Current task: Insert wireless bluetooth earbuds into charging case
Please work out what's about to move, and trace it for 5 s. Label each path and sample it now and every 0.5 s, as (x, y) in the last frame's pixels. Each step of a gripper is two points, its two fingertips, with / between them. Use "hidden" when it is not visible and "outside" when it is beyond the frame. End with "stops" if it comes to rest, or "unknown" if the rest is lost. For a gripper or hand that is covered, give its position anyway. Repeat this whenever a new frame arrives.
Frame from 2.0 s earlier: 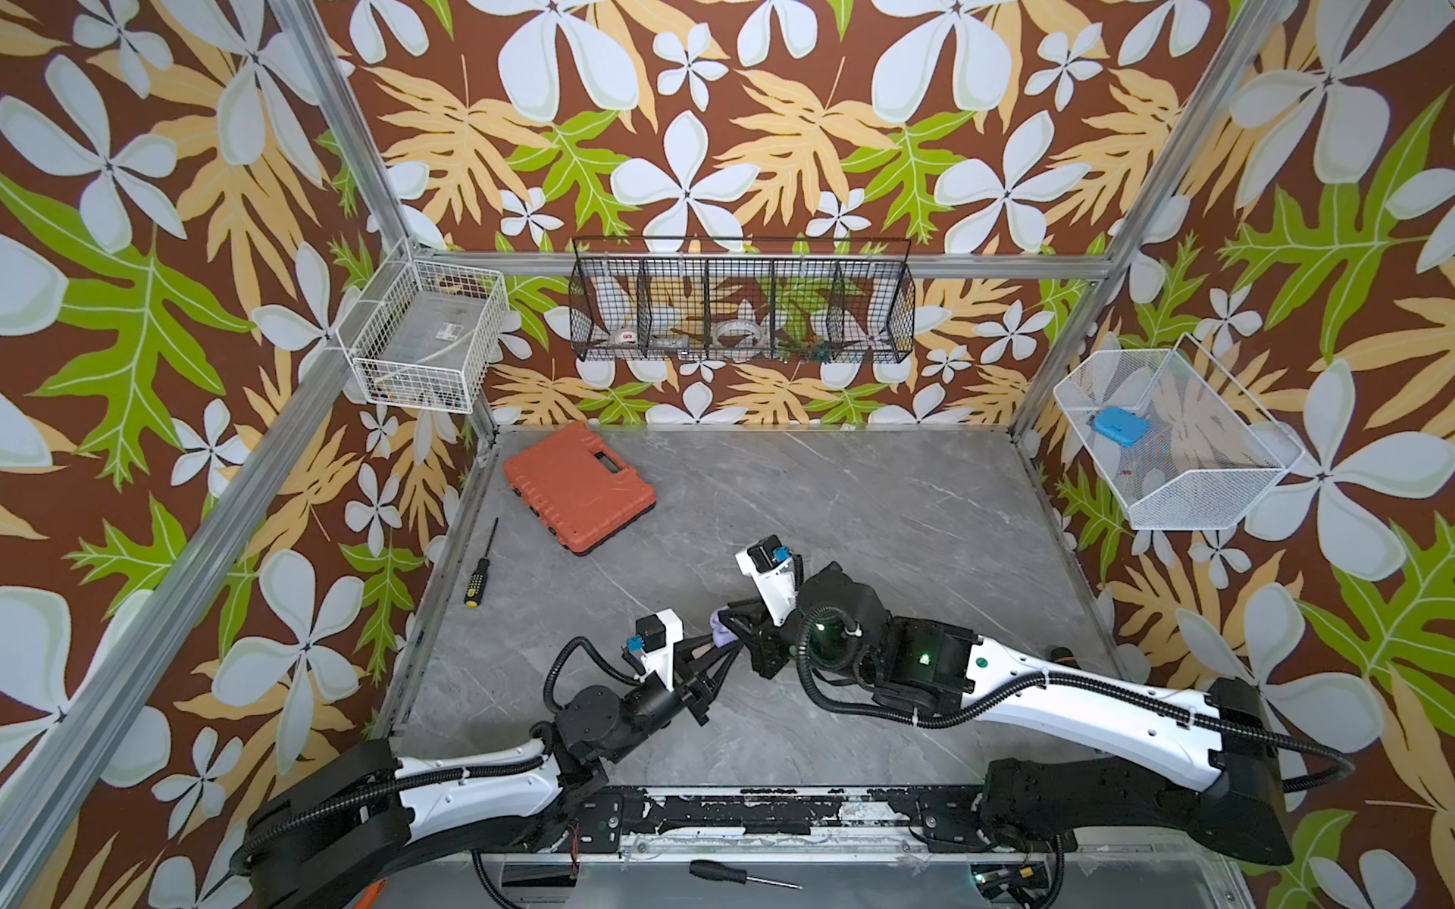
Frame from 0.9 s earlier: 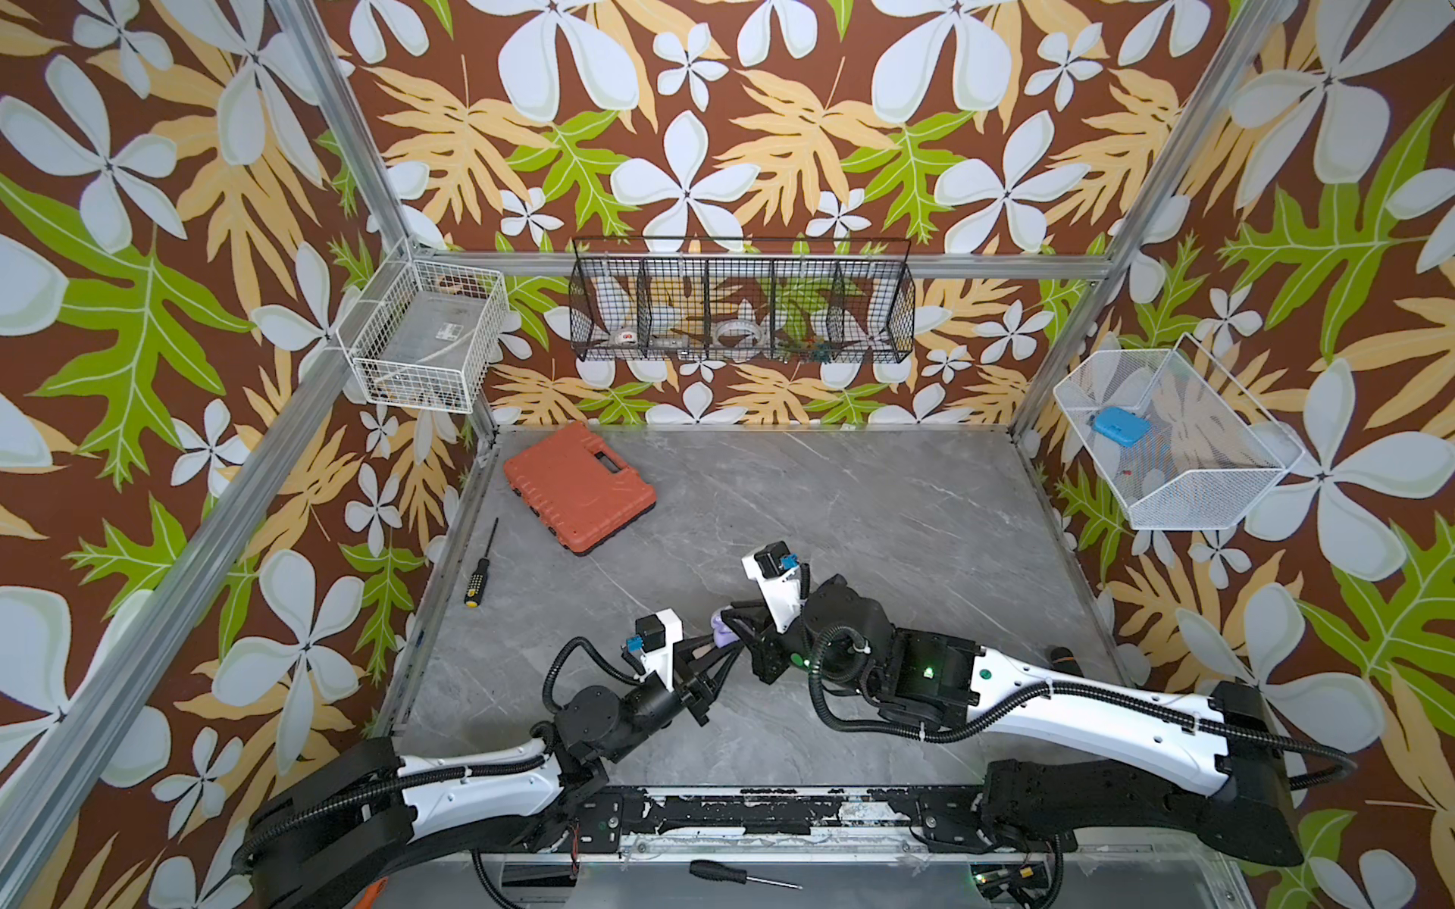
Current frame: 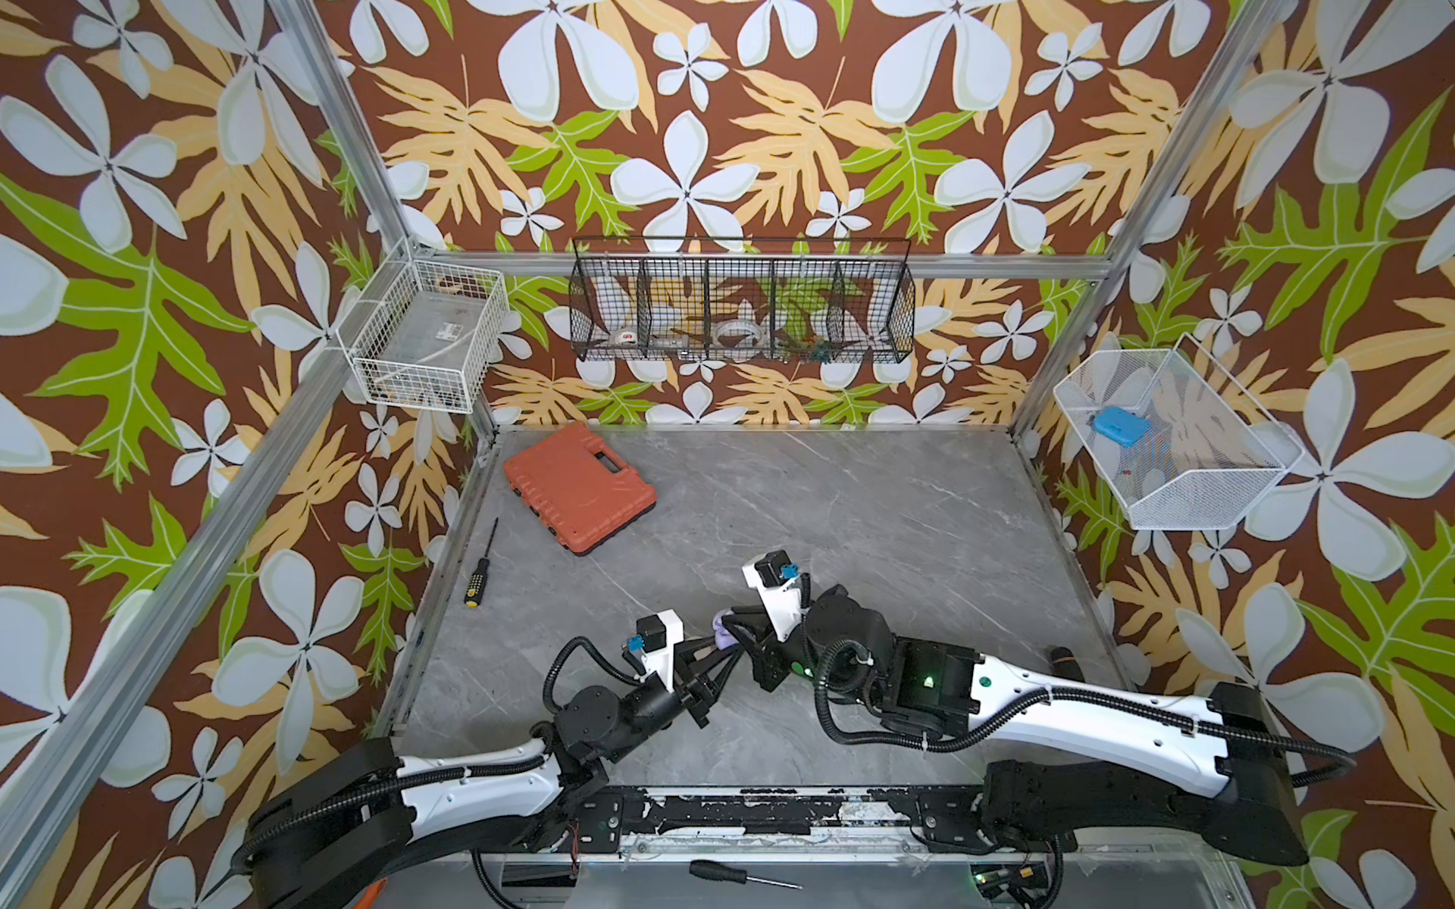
purple earbud charging case: (727, 629) (727, 629) (727, 629) (727, 629) (727, 629) (730, 629) (738, 639) (744, 653) (748, 655) stops
robot's left gripper: (734, 635)/(741, 643) (734, 635)/(741, 643) (734, 635)/(741, 643) (733, 634)/(741, 643) (734, 635)/(741, 644) (734, 636)/(742, 645) (740, 642)/(747, 652) (749, 656)/(754, 669) (752, 660)/(757, 674) stops
robot's right gripper: (725, 619)/(729, 615) (722, 622)/(729, 616) (721, 622)/(730, 615) (720, 623)/(730, 615) (722, 623)/(732, 614) (725, 622)/(737, 611) (728, 617)/(757, 591) (742, 636)/(776, 597) (740, 664)/(773, 615) stops

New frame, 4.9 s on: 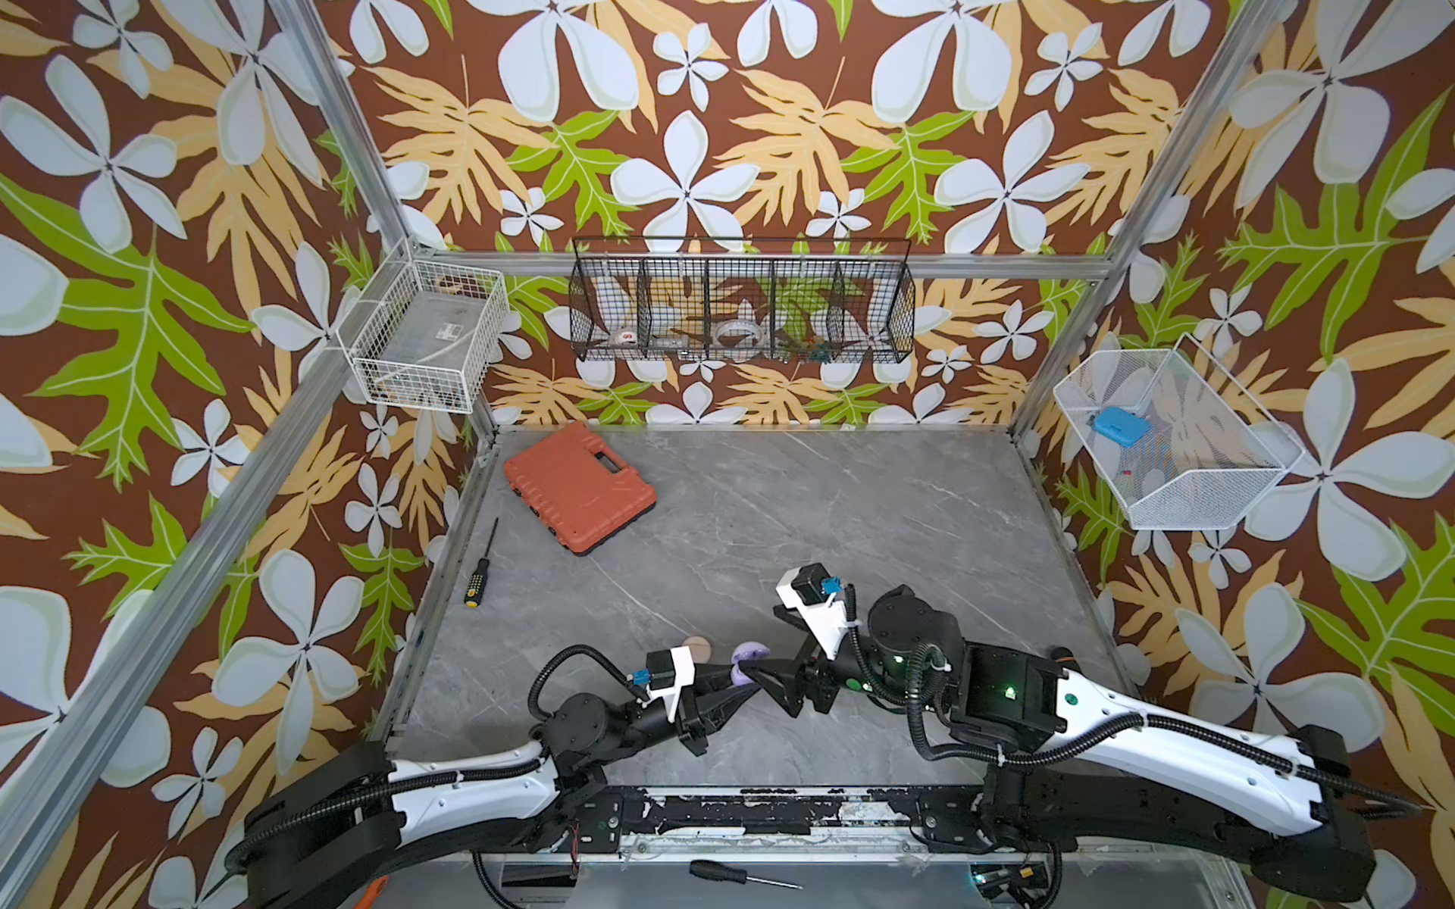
purple earbud charging case: (748, 664) (753, 668) (753, 673) (753, 676) (752, 677) (755, 659) (774, 624) (778, 618) hidden hidden hidden
robot's left gripper: (753, 668)/(758, 682) (756, 673)/(760, 688) (757, 679)/(761, 694) (758, 680)/(761, 695) (757, 675)/(760, 689) (757, 659)/(762, 671) (776, 625)/(785, 631) (774, 630)/(784, 630) (774, 651)/(783, 648) stops
robot's right gripper: (740, 663)/(773, 613) (742, 674)/(768, 623) (741, 703)/(755, 653) (744, 710)/(754, 662) (778, 665)/(790, 621) (798, 630)/(821, 594) (861, 576)/(922, 566) (887, 572)/(952, 572) (882, 576)/(946, 575) stops

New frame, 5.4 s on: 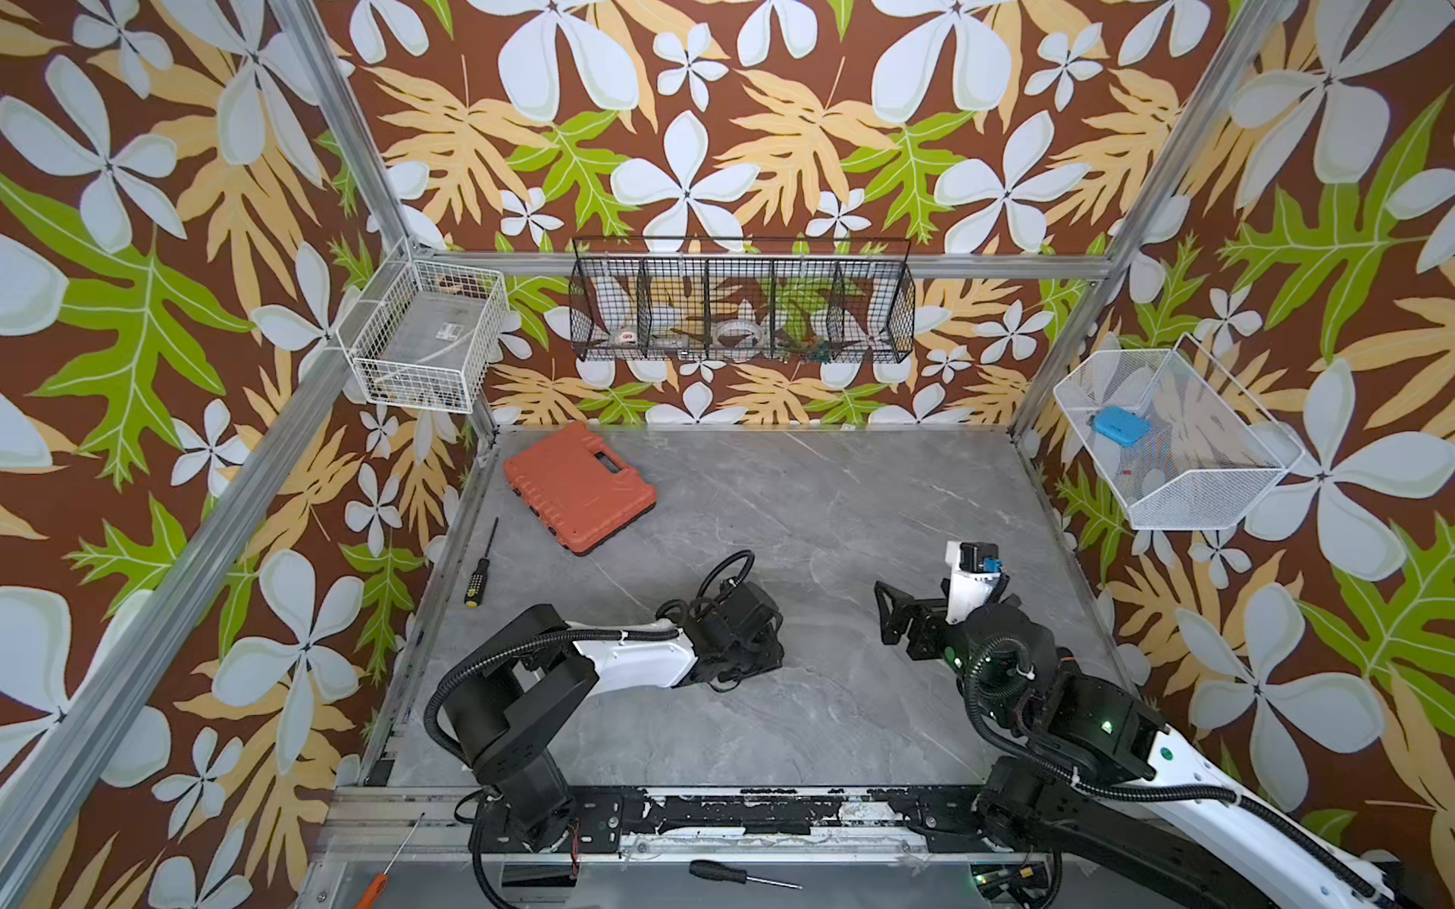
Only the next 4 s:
robot's left gripper: (761, 658)/(782, 652) (752, 658)/(780, 650) (723, 585)/(781, 578) (569, 562)/(631, 548) (516, 580)/(578, 561) (534, 571)/(594, 559) (543, 559)/(601, 551) stops
robot's right gripper: (877, 584)/(939, 582) (878, 584)/(940, 582) (864, 590)/(924, 586) (907, 557)/(975, 564) (948, 558)/(1013, 574) (954, 559)/(1018, 576) (966, 553)/(1030, 572) (955, 554)/(1016, 568) (950, 553)/(1011, 566)

